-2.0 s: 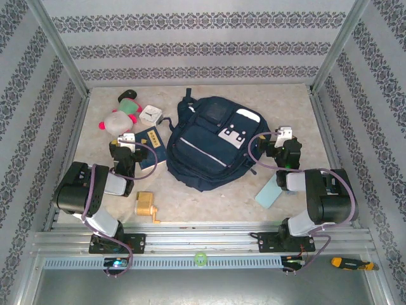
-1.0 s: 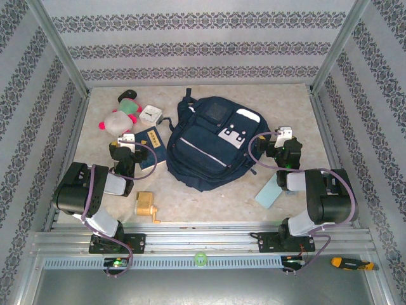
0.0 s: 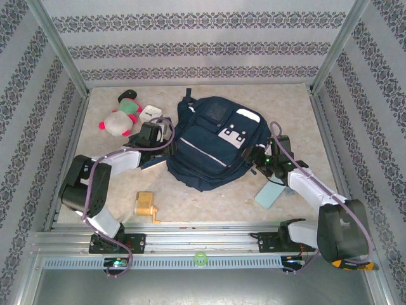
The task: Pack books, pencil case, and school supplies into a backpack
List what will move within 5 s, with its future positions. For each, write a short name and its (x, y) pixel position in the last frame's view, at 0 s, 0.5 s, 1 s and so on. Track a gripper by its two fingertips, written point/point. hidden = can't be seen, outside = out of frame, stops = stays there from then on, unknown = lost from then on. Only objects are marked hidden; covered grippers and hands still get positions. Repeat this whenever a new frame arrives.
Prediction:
navy blue backpack: (214, 142) (204, 146) (195, 149) (195, 149) (195, 146) (189, 145) (181, 144) (181, 145) (181, 146) (186, 145) (193, 144)
blue book with yellow label: (149, 148) (147, 149) (138, 157) stops
pink and green plush toy: (121, 118) (121, 118) (105, 120) stops
white square alarm clock: (151, 116) (145, 118) (128, 125) stops
robot's left gripper: (168, 146)/(176, 146) (168, 162)/(168, 162) (158, 158)/(170, 163) (196, 162)/(199, 176) (206, 163)/(208, 173) (197, 144)/(197, 144) (184, 133)/(184, 134) (183, 134)/(183, 134) (182, 133)/(182, 133) (190, 133)/(190, 134) (206, 134)/(206, 135)
robot's right gripper: (244, 155)/(254, 163) (231, 154)/(240, 160) (234, 139)/(246, 146) (246, 150)/(258, 153) (245, 152)/(257, 156) (240, 156)/(252, 156) (224, 161)/(232, 156) (221, 153)/(227, 147) (225, 153)/(225, 153) (221, 162)/(221, 162) (218, 170)/(218, 170)

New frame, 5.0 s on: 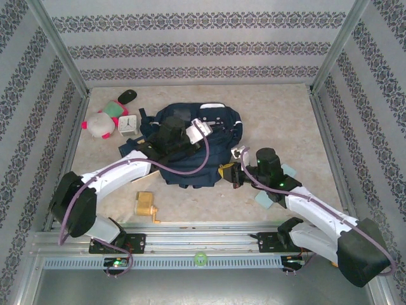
navy blue backpack: (193, 144) (198, 142) (201, 143) (202, 145) (200, 146) (197, 144) (197, 144) (197, 143) (198, 144) (203, 144) (209, 143)
robot's left gripper: (206, 134)/(206, 135) (216, 137)/(217, 137) (211, 139)/(211, 139) (212, 142)/(212, 142) (188, 127)/(195, 135) (185, 167)/(194, 170) (192, 171)/(200, 174) (197, 171)/(203, 172) (197, 174)/(197, 174) (188, 170)/(188, 170) (180, 165)/(180, 165)
robot's right gripper: (218, 170)/(218, 170) (213, 177)/(214, 177) (230, 160)/(238, 165) (224, 154)/(226, 157) (215, 149)/(215, 149) (209, 145)/(209, 145) (209, 145)/(209, 145) (207, 144)/(207, 144) (209, 144)/(209, 144) (222, 144)/(222, 144) (229, 147)/(229, 147)

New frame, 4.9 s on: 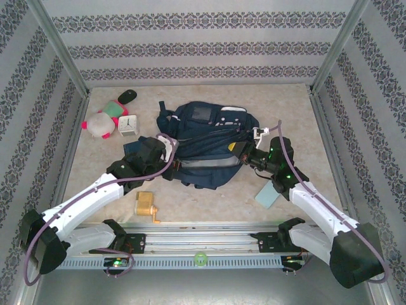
navy blue backpack: (209, 142) (211, 145) (211, 147) (213, 146) (213, 147) (212, 148) (212, 148) (211, 156) (213, 158) (215, 149) (220, 133)
robot's left gripper: (179, 164)/(179, 164) (187, 168)/(187, 168) (190, 178)/(190, 178) (181, 174)/(185, 176) (191, 182)/(198, 188) (196, 181)/(197, 182) (190, 177)/(190, 177) (178, 168)/(178, 168) (173, 153)/(173, 153) (163, 140)/(173, 141) (131, 144)/(146, 139)
robot's right gripper: (229, 146)/(229, 146) (216, 153)/(221, 157) (225, 154)/(226, 155) (227, 148)/(228, 148) (225, 147)/(225, 147) (222, 147)/(223, 148) (224, 145)/(225, 145) (225, 141)/(226, 142) (227, 135)/(227, 135) (230, 126)/(231, 127) (240, 137)/(247, 142)

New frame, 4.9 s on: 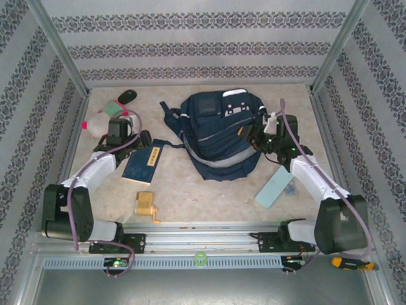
blue book with yellow label: (143, 162) (143, 162) (143, 162) (143, 162) (144, 162) (145, 162) (146, 162) (148, 160) (149, 157) (148, 156) (160, 147)
robot's left gripper: (133, 140)/(149, 136) (127, 149)/(141, 143) (126, 155)/(138, 150) (130, 159)/(139, 154) (133, 168)/(142, 162) (131, 170)/(139, 165) (134, 169)/(141, 165) (135, 167)/(140, 163) (137, 160)/(141, 156) (145, 160)/(148, 156) (139, 153)/(141, 152)
robot's right gripper: (238, 132)/(243, 137) (249, 159)/(259, 164) (202, 163)/(212, 163) (163, 170)/(174, 171) (156, 166)/(165, 167) (156, 168)/(164, 168) (160, 165)/(160, 165) (160, 164)/(161, 164) (162, 162)/(162, 162) (160, 164)/(160, 164) (163, 158)/(171, 160)

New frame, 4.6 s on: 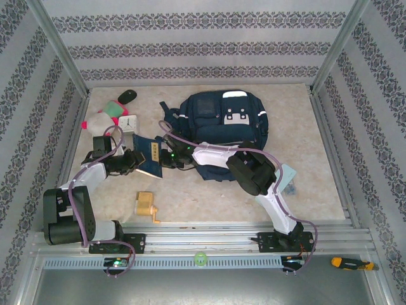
blue book with yellow label: (148, 156) (163, 145) (178, 134) (190, 128) (191, 144) (193, 161) (195, 174) (207, 170) (207, 154) (214, 156) (219, 162)
robot's left gripper: (145, 160)/(147, 158) (141, 148)/(142, 148) (171, 137)/(172, 138) (179, 139)/(178, 140) (170, 138)/(175, 150) (176, 156)/(179, 179) (183, 173)/(183, 175) (189, 173)/(189, 174) (192, 155)/(192, 156) (195, 158)/(195, 160) (197, 160)/(196, 161)
robot's right gripper: (159, 164)/(160, 164) (165, 150)/(174, 151) (200, 138)/(211, 133) (195, 146)/(196, 140) (207, 148)/(207, 148) (212, 175)/(212, 175) (208, 177)/(208, 175) (230, 169)/(237, 157) (237, 160)/(248, 147) (237, 165)/(248, 151) (234, 171)/(236, 166)

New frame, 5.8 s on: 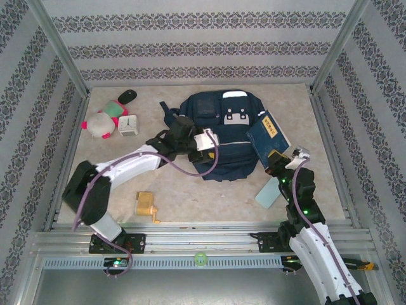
navy blue backpack: (221, 133) (219, 135) (217, 137) (209, 142) (205, 146) stops
blue book with yellow label: (268, 140) (267, 141) (266, 143) (263, 142) (274, 134) (279, 144) (253, 156) (231, 154) (219, 145) (213, 140) (209, 138)
robot's left gripper: (211, 137)/(215, 154) (221, 137)/(224, 156) (225, 148)/(225, 152) (211, 160)/(211, 160) (210, 151)/(210, 151) (210, 124)/(210, 124) (211, 124)/(212, 124) (214, 122)/(214, 123) (215, 122)/(215, 122) stops
robot's right gripper: (272, 150)/(272, 151) (272, 153)/(273, 153) (272, 155)/(272, 156) (269, 150)/(269, 150) (277, 144)/(277, 144) (289, 158)/(289, 158) (262, 165)/(263, 165) (233, 160)/(233, 160) (225, 147)/(225, 148) (210, 139)/(210, 140) (212, 142)/(213, 148)

